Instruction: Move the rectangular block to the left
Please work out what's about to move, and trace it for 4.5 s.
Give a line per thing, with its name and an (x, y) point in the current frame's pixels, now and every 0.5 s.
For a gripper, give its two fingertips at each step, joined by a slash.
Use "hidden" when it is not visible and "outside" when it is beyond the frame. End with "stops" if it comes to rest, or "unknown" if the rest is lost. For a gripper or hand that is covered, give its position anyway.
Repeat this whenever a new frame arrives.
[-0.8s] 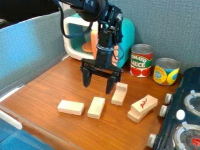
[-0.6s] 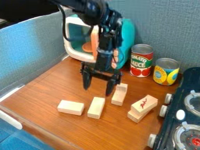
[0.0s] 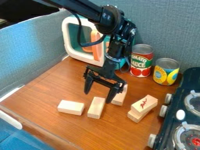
plain rectangular wooden block: (96, 108) (96, 108) (95, 108) (94, 107) (91, 99) (87, 87) (80, 75) (78, 77) (77, 80) (76, 81)
black robot gripper: (86, 94)/(107, 103) (86, 101)/(107, 109) (86, 103)/(105, 109) (86, 106)/(102, 110) (84, 98)/(100, 101) (80, 86)/(96, 89) (73, 75)/(88, 77) (72, 77)/(86, 79) (70, 79)/(84, 81) (69, 81)/(83, 83)

